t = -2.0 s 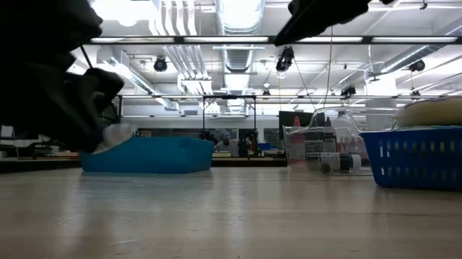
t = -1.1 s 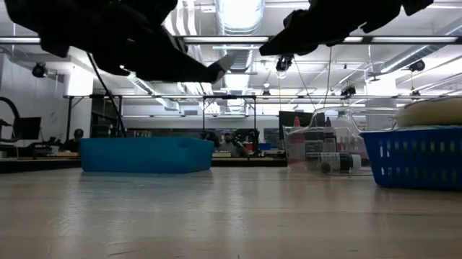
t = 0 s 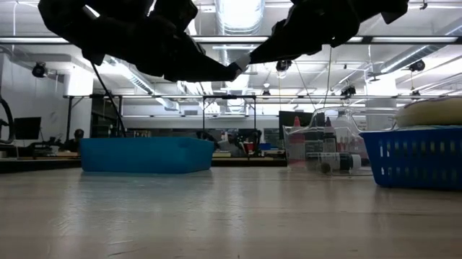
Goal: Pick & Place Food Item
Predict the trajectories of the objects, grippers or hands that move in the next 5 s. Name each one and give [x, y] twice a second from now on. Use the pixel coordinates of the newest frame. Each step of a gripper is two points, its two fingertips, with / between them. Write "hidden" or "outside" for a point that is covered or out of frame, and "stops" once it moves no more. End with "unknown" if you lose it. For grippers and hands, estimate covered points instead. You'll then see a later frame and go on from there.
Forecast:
small white bottle: [239, 66] [239, 66] [239, 67] [238, 68] [238, 69] [241, 74] [249, 84] [257, 94] [280, 91] [313, 81] [321, 111]
robot's left gripper: [235, 77]/[234, 76] [235, 77]/[234, 77] [235, 78]/[234, 78] [234, 79]/[234, 79] [234, 80]/[233, 79] [234, 79]/[233, 79] [235, 75]/[230, 72] [218, 87]/[206, 84] [209, 95]/[195, 91] stops
robot's right gripper: [250, 58]/[246, 62] [248, 53]/[244, 58] [236, 67]/[233, 69] [235, 67]/[234, 68] [236, 69]/[235, 69] [237, 70]/[236, 70] [239, 74]/[238, 74] [255, 92]/[254, 92] [273, 83]/[272, 83] [311, 77]/[310, 77] [321, 114]/[321, 114]

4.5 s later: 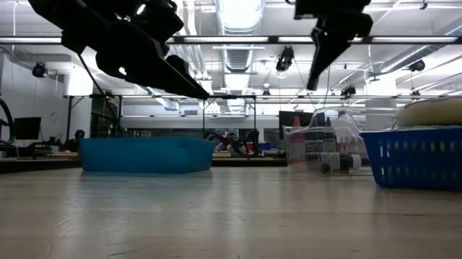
small white bottle: [313, 81] [321, 111] [329, 141] [329, 155] stops
robot's left gripper: [208, 98]/[193, 93] [208, 98]/[193, 93] [208, 98]/[193, 93] [208, 98]/[193, 93] [208, 98]/[193, 93] [208, 98]/[193, 94] [208, 98]/[193, 94] [208, 98]/[193, 94] [208, 98]/[196, 93] [206, 99]/[192, 94] [200, 50]/[175, 33]
robot's right gripper: [311, 77]/[310, 77] [321, 114]/[321, 114] [328, 132]/[328, 133] [327, 146]/[327, 147] [325, 152]/[324, 153] [324, 153]/[324, 153] [324, 153]/[323, 154] [314, 148]/[313, 148] [302, 121]/[303, 125] [292, 85]/[292, 92] [279, 65]/[276, 74]

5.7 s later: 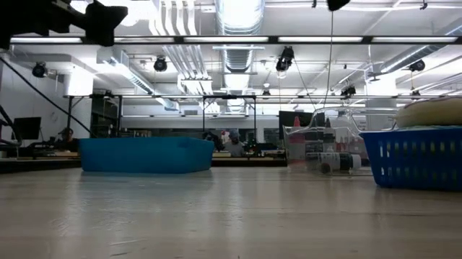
robot's left gripper: [130, 11]/outside [117, 11]/outside [107, 31]/[54, 1] [107, 49]/[62, 25] [122, 74]/[101, 53] [129, 90]/[114, 74] stops
robot's right gripper: outside outside outside/[370, 5] [407, 21]/[379, 35] [380, 52]/[365, 60] [374, 54]/[362, 59] [366, 69]/[356, 73] [364, 87]/[354, 91] [362, 81]/[353, 86] stops

